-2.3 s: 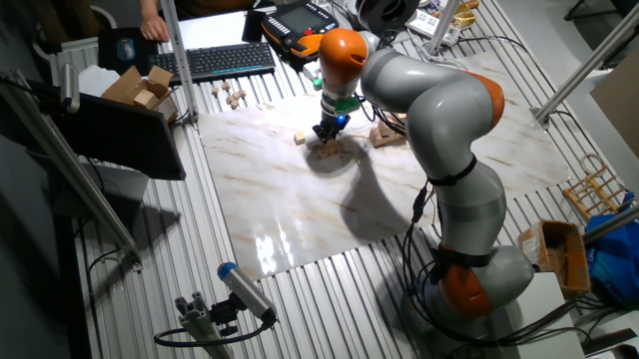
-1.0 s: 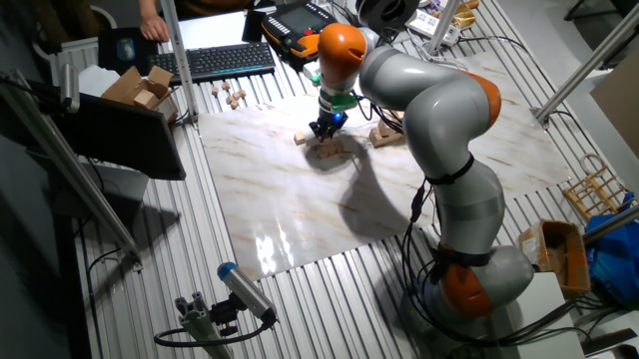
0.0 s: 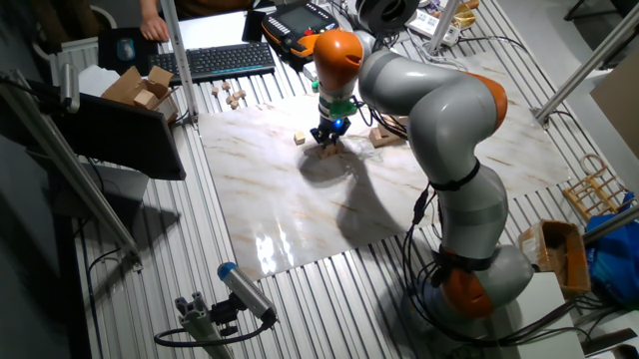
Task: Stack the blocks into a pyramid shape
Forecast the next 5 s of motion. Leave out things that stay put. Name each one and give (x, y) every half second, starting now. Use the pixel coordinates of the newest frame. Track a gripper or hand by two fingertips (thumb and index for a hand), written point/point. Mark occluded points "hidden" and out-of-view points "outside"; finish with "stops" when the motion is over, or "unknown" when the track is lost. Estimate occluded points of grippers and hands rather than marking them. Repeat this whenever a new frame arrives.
gripper: (323, 147)/(331, 145) (323, 148)/(331, 146) (323, 148)/(330, 145) (323, 148)/(330, 145) (322, 148)/(330, 145) (321, 148)/(331, 145) (319, 148)/(332, 144) (313, 144)/(326, 141) stops

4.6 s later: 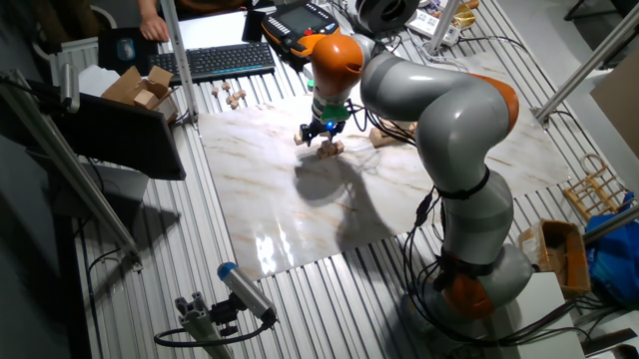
small wooden cube: (300, 138) (300, 138) (300, 138) (300, 138) (300, 138) (300, 138) (301, 137) (304, 135) (314, 131) (320, 127) (332, 126)
human hand: (169, 35)/(164, 40) (168, 33)/(163, 39) outside outside outside outside outside outside (186, 30)/(177, 35) stops
gripper: (309, 144)/(328, 140) (311, 144)/(325, 141) (297, 139)/(315, 135) (294, 134)/(311, 128) (290, 138)/(308, 132) (292, 140)/(305, 135) (295, 139)/(303, 136) (299, 135)/(306, 132) (309, 129)/(316, 127) (316, 128)/(323, 126) (325, 127)/(333, 126)

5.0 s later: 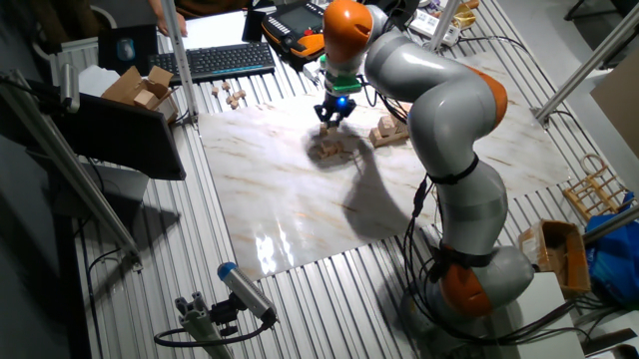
small wooden cube: (332, 126) (338, 128) (339, 130) (337, 133) (336, 134) (336, 134) (337, 134) (337, 135) (336, 138) stops
gripper: (328, 128)/(336, 127) (334, 130)/(342, 130) (331, 134)/(339, 135) (332, 132)/(340, 135) (333, 132)/(340, 135) (332, 132)/(339, 137) (334, 132)/(340, 137) (335, 132)/(340, 138) stops

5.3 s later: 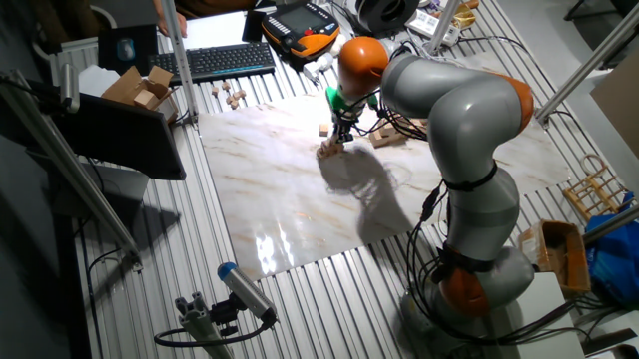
gripper: (335, 135)/(338, 142) (333, 137)/(336, 144) (333, 138)/(336, 144) (333, 139)/(336, 146) (333, 141)/(336, 147) (332, 141)/(335, 148) (332, 140)/(336, 150) (330, 135)/(336, 148) (327, 129)/(333, 146) (322, 122)/(328, 139) (320, 115)/(326, 132)

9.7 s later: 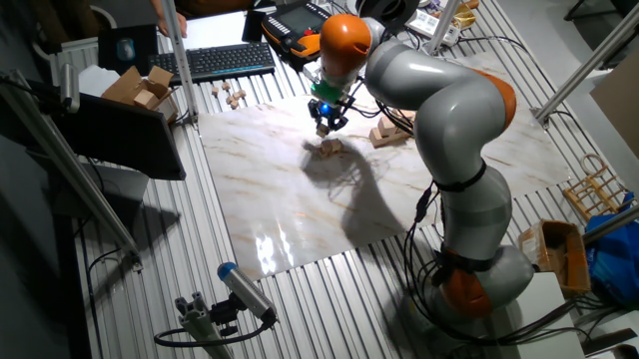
gripper: (319, 128)/(326, 133) (319, 129)/(327, 132) (322, 130)/(330, 132) (324, 133)/(333, 134) (325, 134)/(334, 134) (325, 137)/(334, 136) stops

